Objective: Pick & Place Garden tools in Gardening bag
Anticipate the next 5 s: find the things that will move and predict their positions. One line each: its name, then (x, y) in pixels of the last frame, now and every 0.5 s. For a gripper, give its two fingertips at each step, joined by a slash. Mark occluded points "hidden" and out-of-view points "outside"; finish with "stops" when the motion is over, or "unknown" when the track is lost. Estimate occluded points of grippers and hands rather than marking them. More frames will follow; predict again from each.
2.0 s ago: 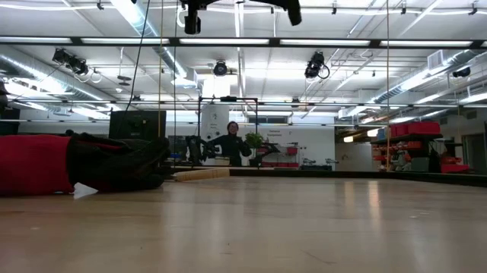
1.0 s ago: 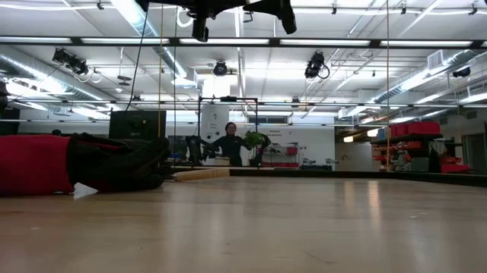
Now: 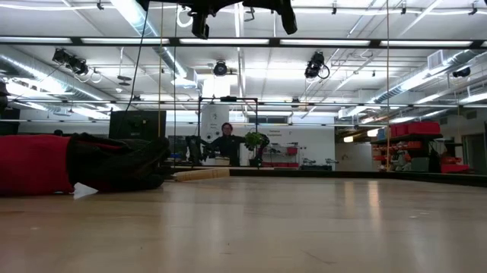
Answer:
metal-pronged hand cultivator: (249, 3) (249, 3) (249, 3) (250, 3) (257, 8) (259, 11) (267, 6) (272, 2) hidden hidden hidden
robot's left gripper: outside outside (247, 6)/outside (241, 5)/outside outside outside outside outside outside outside outside
robot's right gripper: (243, 3)/outside (243, 1)/outside outside outside (248, 2)/outside (248, 7)/(249, 4) outside outside outside outside outside

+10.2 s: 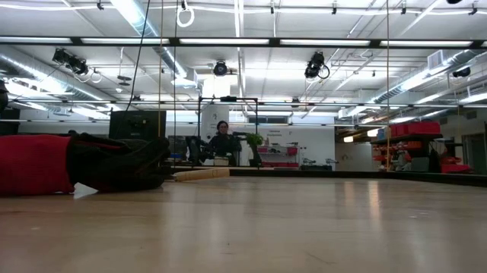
robot's left gripper: outside outside outside outside (214, 7)/(214, 1) (220, 41)/(221, 28) (212, 47)/(212, 36) (195, 66)/(193, 57) (180, 78)/(178, 70) (176, 93)/(174, 86) (185, 97)/(184, 91)

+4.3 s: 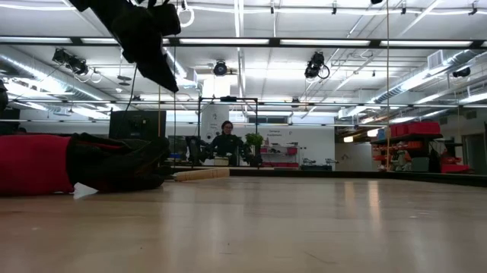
wooden-handled garden trowel: (190, 176) (190, 176) (190, 176) (190, 176) (190, 176) (190, 176) (189, 176) (187, 177) (187, 174) (189, 147) (196, 105)
robot's left gripper: (177, 91)/(175, 85) (178, 93)/(176, 87) (191, 113)/(190, 109) (190, 122)/(188, 121) (195, 154)/(193, 156) (196, 171)/(193, 174) (193, 180)/(190, 182) (193, 180)/(191, 182) (193, 180)/(191, 181) (200, 150)/(199, 150) (211, 94)/(211, 90)

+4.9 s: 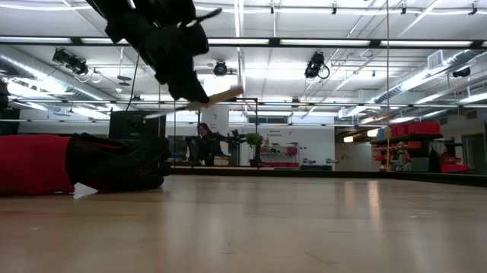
robot's left gripper: (208, 106)/(208, 103) (231, 37)/(230, 30) (241, 6)/outside outside outside outside outside outside outside stops

